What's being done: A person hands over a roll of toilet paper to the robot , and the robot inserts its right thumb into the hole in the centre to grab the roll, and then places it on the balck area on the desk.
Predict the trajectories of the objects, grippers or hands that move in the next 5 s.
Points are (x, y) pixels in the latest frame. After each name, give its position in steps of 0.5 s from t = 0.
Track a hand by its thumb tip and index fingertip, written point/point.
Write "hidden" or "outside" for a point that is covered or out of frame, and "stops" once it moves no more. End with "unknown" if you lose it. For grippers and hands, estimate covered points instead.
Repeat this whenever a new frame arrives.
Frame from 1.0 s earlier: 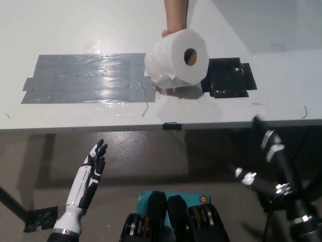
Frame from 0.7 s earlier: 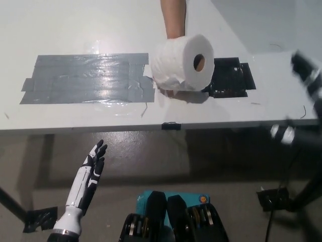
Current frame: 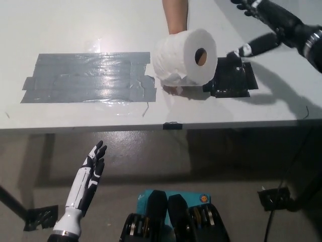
white toilet paper roll: (185, 58) (185, 59) (183, 58) (186, 58) (187, 60) (187, 59) (185, 59) (185, 56) (191, 51) (212, 39) (239, 19)
left robot hand: (102, 159)/(102, 141) (102, 159)/(102, 141) (103, 160)/(102, 141) (103, 160)/(103, 141) (104, 163)/(103, 141) (105, 164)/(103, 141) (106, 164)/(103, 141) (106, 161)/(104, 138) (106, 156)/(105, 133) stops
right robot hand: (227, 55)/(227, 0) (210, 42)/(216, 0) (200, 55)/(202, 8) (203, 60)/(203, 12) (198, 59)/(196, 13) (194, 60)/(195, 21) (190, 60)/(201, 29) (192, 57)/(205, 28) (203, 53)/(215, 29) (226, 47)/(238, 39) (251, 28)/(263, 14)
human hand: (166, 43)/(166, 90) (167, 43)/(167, 91) (167, 41)/(166, 92) (167, 41)/(167, 91) (168, 41)/(168, 92) (168, 42)/(169, 92) (166, 41)/(168, 92) (164, 38)/(168, 89) (161, 34)/(168, 85) (161, 32)/(172, 71) (171, 1)/(178, 16)

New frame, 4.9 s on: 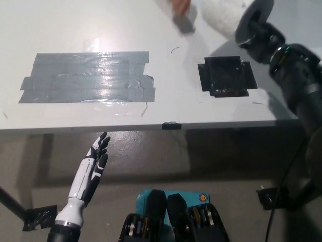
white toilet paper roll: (236, 15) (250, 35) (256, 49) (257, 61) (242, 70) stops
left robot hand: (106, 154)/(105, 132) (106, 154)/(105, 132) (106, 154)/(105, 131) (107, 152)/(106, 128) (109, 151)/(107, 127) (110, 151)/(107, 127) (110, 142)/(109, 118) (113, 139)/(109, 115) (112, 139)/(109, 115) (113, 139)/(109, 115) (112, 155)/(107, 132)
right robot hand: (249, 26)/(260, 13) (260, 35)/(274, 18) (266, 44)/(279, 23) (265, 53)/(274, 33) (242, 60)/(242, 36) (238, 42)/(248, 4) outside (247, 20)/(266, 6) (232, 102)/(251, 36) (219, 154)/(243, 77) (213, 184)/(237, 119)

